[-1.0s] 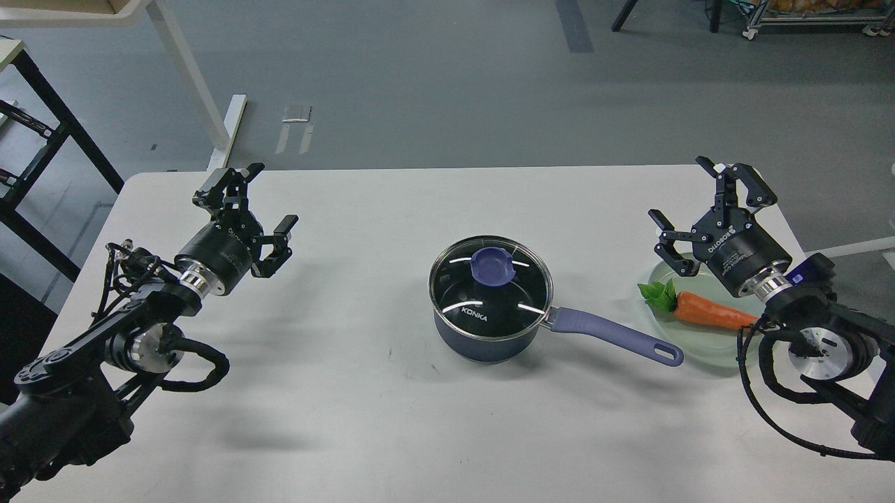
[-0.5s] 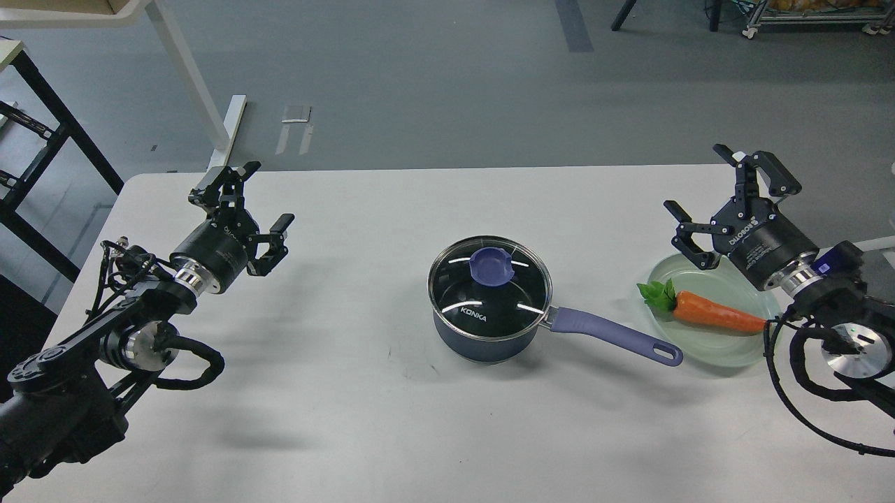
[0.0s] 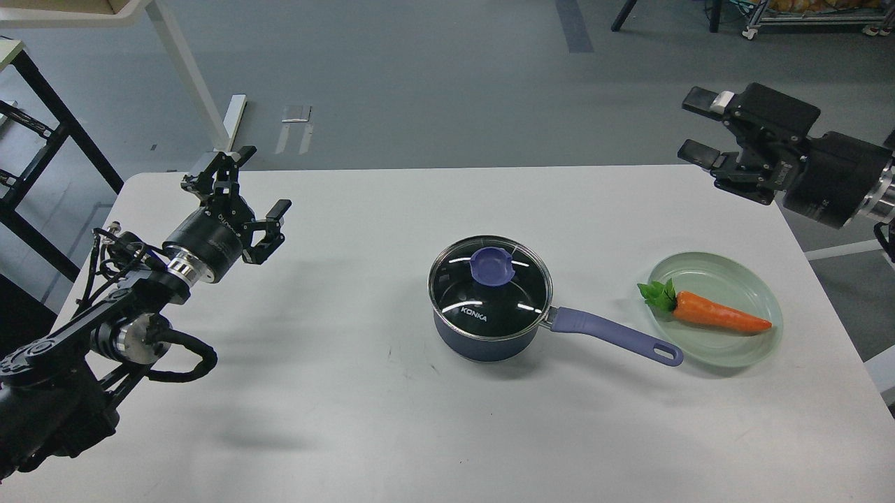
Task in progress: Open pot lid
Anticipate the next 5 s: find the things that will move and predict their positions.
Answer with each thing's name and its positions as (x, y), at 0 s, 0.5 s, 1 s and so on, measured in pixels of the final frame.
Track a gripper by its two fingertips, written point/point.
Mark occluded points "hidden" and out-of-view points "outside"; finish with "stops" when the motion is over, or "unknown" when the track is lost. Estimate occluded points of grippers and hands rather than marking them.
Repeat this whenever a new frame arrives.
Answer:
robot's left gripper: (253, 150)/(285, 199) (257, 143)/(290, 193) (263, 141)/(297, 191) (266, 140)/(300, 190) (268, 140)/(302, 190) (277, 137)/(306, 187) (436, 161)/(411, 169) (511, 281)/(490, 225) (519, 278)/(498, 223) (521, 289)/(500, 235) (521, 288)/(505, 249)
robot's right gripper: (689, 95)/(684, 144) (630, 308)/(660, 266) (615, 357)/(635, 303) (608, 365)/(626, 317) (609, 349)/(618, 325) (611, 347)/(617, 332) stops

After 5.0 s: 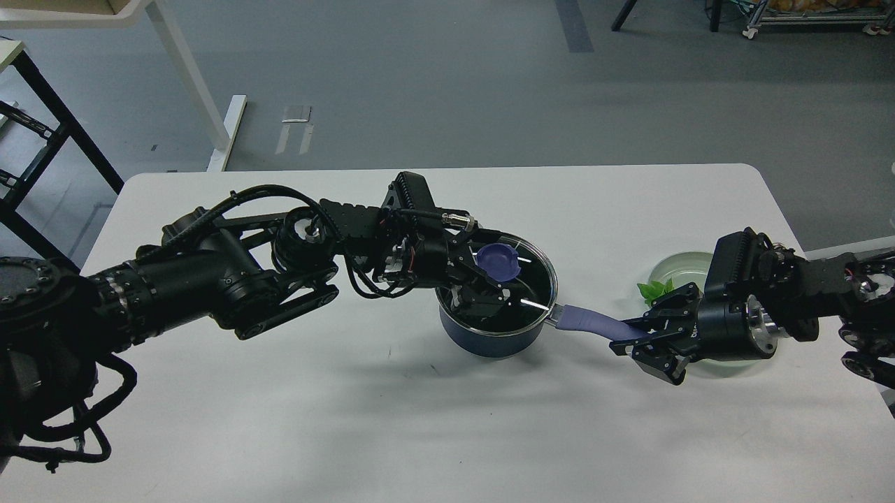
glass lid with purple knob: (495, 282) (509, 284) (440, 223) (322, 259) (251, 312) (242, 332) (239, 345) stops
robot's left gripper: (520, 288)/(504, 248) (533, 279)/(522, 253) (446, 212)/(433, 186) (278, 263)/(261, 244) (261, 299)/(243, 280) (249, 338)/(224, 307) (258, 339)/(225, 298) (233, 148)/(214, 178) (156, 71)/(196, 126) (169, 80)/(211, 134) (177, 92)/(216, 145)
robot's right gripper: (615, 349)/(622, 332) (620, 348)/(627, 332) (622, 348)/(629, 332) (621, 348)/(628, 332) (621, 348)/(628, 332) (621, 348)/(628, 331) (622, 348)/(629, 331) (622, 348)/(629, 331) (622, 349)/(630, 332) (634, 357)/(657, 310) (642, 231)/(676, 209)

